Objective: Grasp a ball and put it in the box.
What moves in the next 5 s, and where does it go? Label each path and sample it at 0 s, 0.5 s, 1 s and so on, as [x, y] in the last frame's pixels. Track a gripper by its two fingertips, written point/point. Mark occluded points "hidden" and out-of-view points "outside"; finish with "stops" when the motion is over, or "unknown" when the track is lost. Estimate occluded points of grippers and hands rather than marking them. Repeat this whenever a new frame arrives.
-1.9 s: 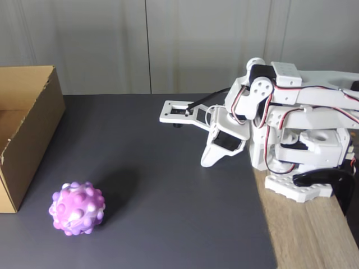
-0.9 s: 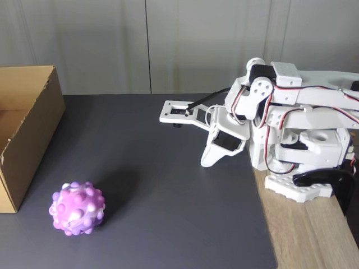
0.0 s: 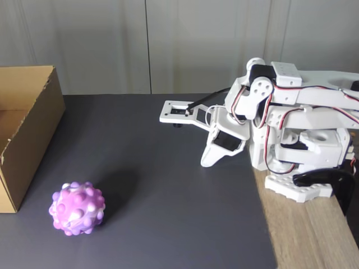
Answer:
gripper: [131, 97]/[131, 97] [131, 97]/[131, 97] [131, 97]/[131, 97] [131, 97]/[131, 97] [133, 92]/[133, 92] [129, 84]/[129, 85] [115, 58]/[115, 59] [48, 37]/[48, 38] outside/[11, 93] [5, 72]/[28, 121] outside/[22, 146]

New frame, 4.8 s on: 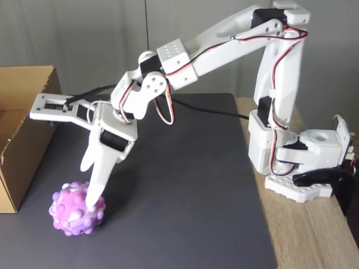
pink and purple bumpy ball: [77, 208] [77, 208] [75, 200] [63, 157] [51, 114] [35, 73] [4, 43] hidden hidden hidden [0, 147]
gripper: [1, 88]/[27, 136] outside/[16, 156] outside/[6, 161] outside outside outside outside outside outside outside outside

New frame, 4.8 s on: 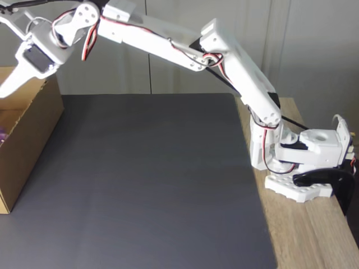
gripper: outside outside outside outside outside/[39, 14] [83, 25]/[84, 39] [107, 41]/[107, 55] [125, 41]/[124, 54] [130, 61]/[132, 72] [129, 77]/[131, 82] [132, 95]/[132, 95]

